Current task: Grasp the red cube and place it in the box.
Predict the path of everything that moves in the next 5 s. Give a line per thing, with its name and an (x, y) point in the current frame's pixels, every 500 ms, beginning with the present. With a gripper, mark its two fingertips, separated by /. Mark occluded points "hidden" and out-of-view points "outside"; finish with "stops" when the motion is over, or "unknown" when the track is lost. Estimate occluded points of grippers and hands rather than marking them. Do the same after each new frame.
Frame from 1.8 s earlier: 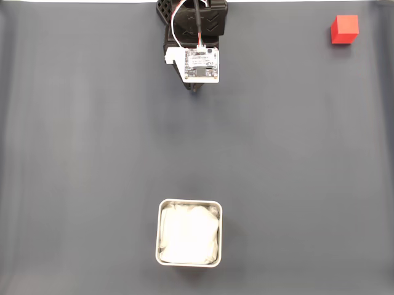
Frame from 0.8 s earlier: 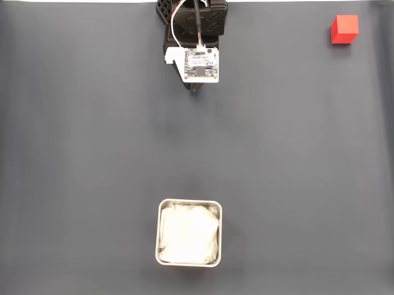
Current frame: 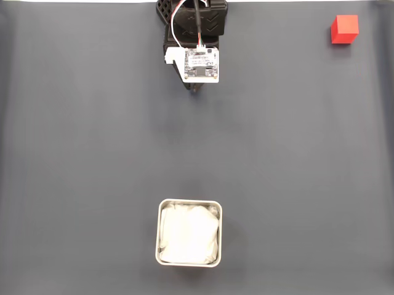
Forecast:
black robot gripper: (189, 89)/(195, 92) (190, 112)/(197, 113) (191, 118)/(199, 119) (192, 123)/(201, 124) (200, 129)/(209, 130) (231, 129)/(241, 129) (264, 118)/(273, 116) (297, 108)/(306, 104) (335, 78)/(342, 73) (345, 53)/(351, 47) (352, 29)/(357, 21)

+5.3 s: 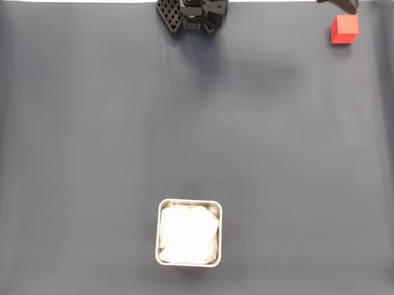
black robot gripper: (354, 14)/(358, 6) outside outside (345, 6)/(351, 0) (348, 17)/(354, 0) (350, 28)/(355, 0) (350, 34)/(355, 1) (348, 38)/(353, 4) (346, 41)/(351, 7) (344, 44)/(350, 9) (345, 46)/(349, 12)

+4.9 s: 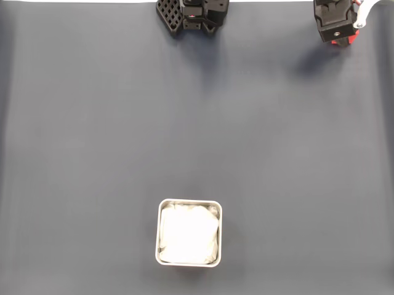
red cube: (345, 29) (345, 29) (345, 35) (348, 40) (356, 52) (358, 71) (351, 96) (330, 125) (313, 153) (280, 179) (246, 205)
black robot gripper: (345, 46)/(350, 11) (345, 47)/(348, 17) (345, 47)/(347, 25) (347, 52)/(351, 30) (354, 65)/(361, 42) (354, 84)/(365, 61) (345, 109)/(362, 85) (320, 137)/(344, 115) (299, 164)/(329, 144) (265, 188)/(297, 175) (229, 211)/(265, 207)

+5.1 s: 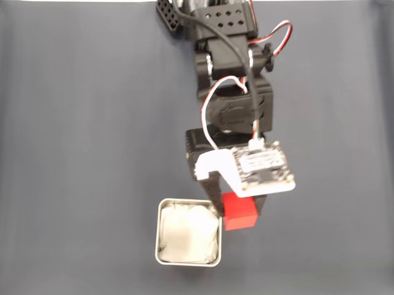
red cube: (239, 210) (215, 220) (190, 230) (184, 232) (185, 233) (188, 236) stops
black robot gripper: (222, 216)/(259, 213) (198, 225)/(233, 226) (174, 234)/(208, 238) (167, 235)/(203, 240) (168, 235)/(216, 235) (168, 235)/(250, 225) (168, 235)/(251, 225) (170, 226)/(244, 217) (179, 178)/(212, 175) (185, 130)/(193, 132) (185, 98)/(191, 101)

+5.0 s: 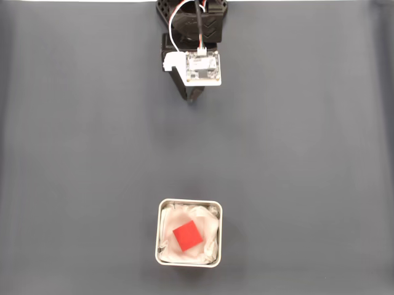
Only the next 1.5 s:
black robot gripper: (185, 99)/(191, 101) (186, 89)/(191, 91) stops

